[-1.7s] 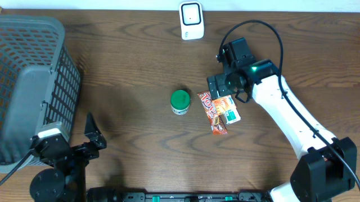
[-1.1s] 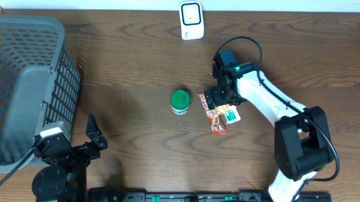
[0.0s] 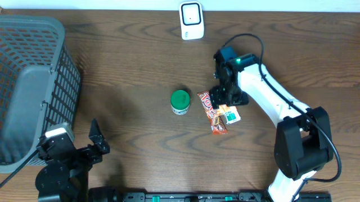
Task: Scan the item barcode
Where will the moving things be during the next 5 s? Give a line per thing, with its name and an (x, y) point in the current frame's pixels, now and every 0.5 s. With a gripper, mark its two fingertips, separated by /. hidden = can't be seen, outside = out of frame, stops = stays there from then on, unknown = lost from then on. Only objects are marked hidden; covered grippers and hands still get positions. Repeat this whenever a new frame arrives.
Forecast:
small orange packet: (224, 105) (224, 105) (225, 105) (227, 105) (220, 116) (212, 116) (204, 112) hidden hidden (195, 14) hidden
robot's right gripper: (214, 107)/(233, 104) (212, 101)/(238, 98) (215, 107)/(237, 104) (217, 107)/(234, 105) (211, 118)/(226, 118) (198, 121)/(213, 124) (194, 108)/(206, 111) (196, 61)/(209, 61) (194, 18)/(206, 17) (190, 8)/(201, 8) (190, 15)/(200, 15)

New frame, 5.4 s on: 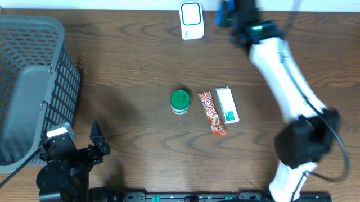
small orange packet: hidden hidden (343, 96) (349, 113) stops
white and green box: (227, 105) (227, 105) (227, 105) (227, 105) (227, 105) (227, 105) (227, 105) (227, 105) (226, 105) (229, 102) (233, 100)
robot's right gripper: (226, 8)/(240, 9) (322, 56)/(336, 62) (340, 87)/(357, 97) (323, 67)/(346, 85) (231, 64)/(257, 70) (205, 90)/(230, 86) (218, 99)/(243, 97) (218, 112)/(242, 110) (221, 111)/(233, 110) (226, 106)/(243, 99) (229, 101)/(243, 94)

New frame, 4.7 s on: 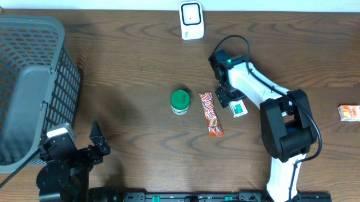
white and green box: (233, 100) (233, 100) (233, 100) (238, 97) (240, 95) (241, 95) (241, 95) (241, 95) (241, 95) (240, 96) (239, 98)
robot's right gripper: (229, 102)/(247, 94) (229, 105)/(233, 104) (225, 116)/(226, 116) (245, 112)/(247, 111) (238, 91)/(244, 90) (220, 93)/(242, 98) (241, 94)/(251, 115) (250, 85)/(249, 107) (247, 89)/(247, 111) (250, 93)/(251, 108) (249, 94)/(252, 103)

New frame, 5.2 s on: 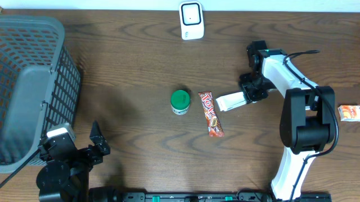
white and green box: (236, 99) (216, 100) (209, 88) (191, 54) (188, 24) (192, 14) (193, 4) (233, 20) (267, 42) (294, 76) (322, 109)
robot's right gripper: (243, 94)/(246, 102) (218, 96)/(221, 102) (214, 85)/(217, 91) (197, 37)/(200, 42) (202, 3)/(205, 8) (213, 7)/(214, 12) outside outside (304, 40)/(313, 44) (329, 94)/(339, 101) (322, 67)/(342, 88)

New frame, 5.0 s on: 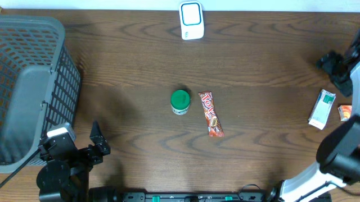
red candy bar: (211, 114) (211, 114) (211, 114) (211, 114) (211, 114) (211, 114) (211, 115) (207, 105) (199, 106) (191, 114) (191, 114)
green-lidded jar: (180, 102) (180, 102) (180, 102) (180, 102) (180, 102) (175, 107) (159, 124) (155, 126) stops
robot's right gripper: (322, 67)/(342, 88) (236, 85)/(253, 91) (205, 125)/(224, 123) (195, 127)/(219, 118) (200, 129)/(218, 120) (209, 126)/(221, 119) (220, 127)/(220, 127) (204, 126)/(204, 126) (208, 116)/(209, 117) (220, 114)/(229, 118) (201, 99)/(218, 106)

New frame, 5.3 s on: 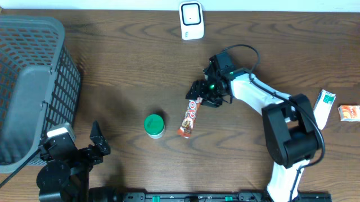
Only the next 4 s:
red candy bar: (191, 114) (208, 105) (233, 90) (226, 100) (212, 116) (211, 119) stops
robot's right gripper: (188, 98)/(200, 103) (205, 95)/(205, 95) (238, 72)/(238, 72) (225, 82)/(225, 82) (188, 105)/(204, 100) (199, 94)/(199, 94) (195, 111)/(195, 111) (195, 107)/(203, 107) (212, 110)/(231, 103)

